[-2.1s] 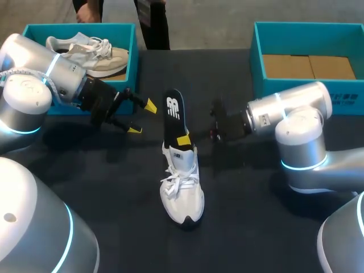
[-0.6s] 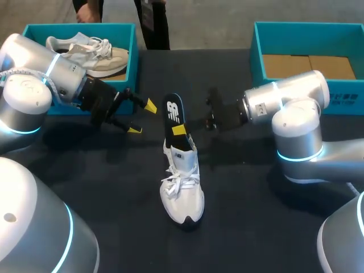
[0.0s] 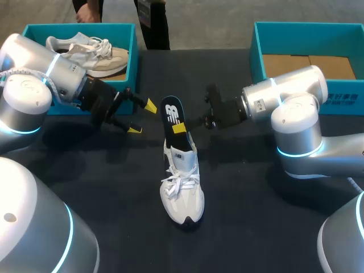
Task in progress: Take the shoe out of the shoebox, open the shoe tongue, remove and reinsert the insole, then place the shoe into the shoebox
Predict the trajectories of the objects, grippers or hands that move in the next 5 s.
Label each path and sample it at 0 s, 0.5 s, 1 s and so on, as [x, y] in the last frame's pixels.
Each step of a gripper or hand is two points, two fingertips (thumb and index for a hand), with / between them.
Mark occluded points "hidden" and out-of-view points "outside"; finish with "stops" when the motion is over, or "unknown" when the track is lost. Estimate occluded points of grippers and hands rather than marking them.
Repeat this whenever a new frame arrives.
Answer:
black insole with white logo: [179, 147] [180, 155] [181, 159] [181, 160] [181, 160] [182, 163] [183, 169] [183, 170] [182, 165] [183, 167] [183, 171]
hand on the left: [96, 27]/[85, 31] [96, 27]/[85, 31] [96, 27]/[85, 31] [96, 27]/[85, 31] [96, 27]/[85, 31] [96, 27]/[85, 31] [90, 28]/[80, 32] [61, 34]/[52, 40] [21, 48]/[13, 56] outside outside
hand on the right: outside outside outside outside outside outside outside [143, 5]/[148, 6] [128, 7]/[132, 10] [151, 42]/[175, 45] [155, 56]/[188, 61]
robot's right gripper: [173, 130]/[174, 129] [175, 139]/[175, 139] [176, 147]/[176, 147] [172, 138]/[174, 135] [169, 130]/[170, 128] [171, 133]/[172, 133] [174, 142]/[174, 142] [172, 140]/[174, 139] [172, 134]/[172, 134] [174, 137]/[174, 137] [174, 146]/[174, 146]

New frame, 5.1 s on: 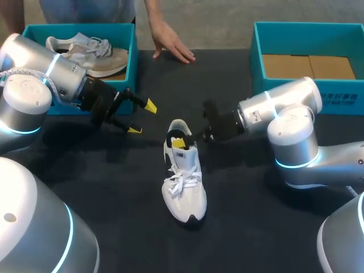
robot's right gripper: [173, 146]/[174, 145] [171, 136]/[173, 133] [172, 131]/[175, 128] [176, 130]/[176, 130] [176, 140]/[177, 140] [173, 136]/[174, 136] [171, 130]/[175, 128] [172, 126]/[176, 122] [177, 122]/[182, 118] [187, 123]/[188, 122] [187, 126]/[187, 126]

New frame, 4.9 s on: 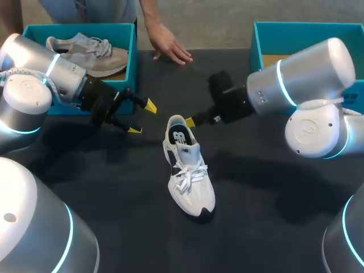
robot's left gripper: [155, 111]/[141, 129] [155, 111]/[141, 129] [154, 111]/[141, 128] [146, 98]/[132, 119] [132, 93]/[118, 115] [124, 90]/[110, 112] [120, 89]/[105, 111] stops
robot's right gripper: [187, 124]/[187, 124] [183, 124]/[183, 124] [182, 125]/[182, 125] [177, 126]/[177, 126] [173, 129]/[173, 129] [175, 128]/[175, 128] [174, 130]/[174, 130] [175, 133]/[175, 133] [174, 135]/[174, 135] [175, 132]/[175, 132] [175, 127]/[175, 127]

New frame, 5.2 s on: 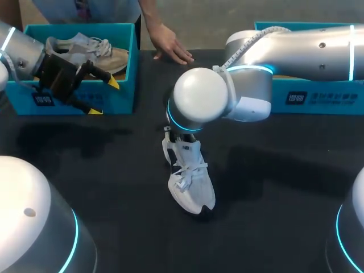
robot's right gripper: [176, 126]/[176, 126] [176, 134]/[176, 134] [173, 131]/[173, 131] [173, 126]/[173, 126] [172, 130]/[172, 130] [172, 135]/[172, 135] [170, 137]/[170, 137] [173, 142]/[173, 142] [175, 146]/[175, 146] [175, 150]/[175, 150] [176, 152]/[176, 152]

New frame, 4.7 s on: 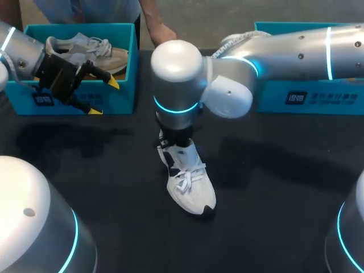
hand on the right: [156, 59]/[186, 64] [156, 59]/[186, 64] [156, 58]/[186, 63] [156, 56]/[182, 60] [155, 50]/[173, 54] outside outside outside outside outside outside
robot's right gripper: [176, 153]/[176, 153] [175, 151]/[175, 151] [172, 147]/[172, 147] [171, 149]/[180, 145] [167, 153]/[186, 145] [164, 156]/[191, 146] [163, 161]/[192, 152] [162, 160]/[193, 150] [163, 162]/[194, 153] [170, 167]/[185, 163] [174, 157]/[185, 153]

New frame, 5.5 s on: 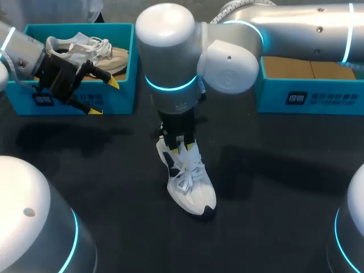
robot's right gripper: [178, 151]/[185, 149] [180, 158]/[193, 154] [180, 156]/[190, 153] [176, 151]/[184, 148] [178, 150]/[187, 147] [177, 148]/[187, 144] [177, 150]/[186, 146] [178, 148]/[185, 145] [175, 144]/[182, 141] [166, 134]/[177, 127] [166, 138]/[184, 115]

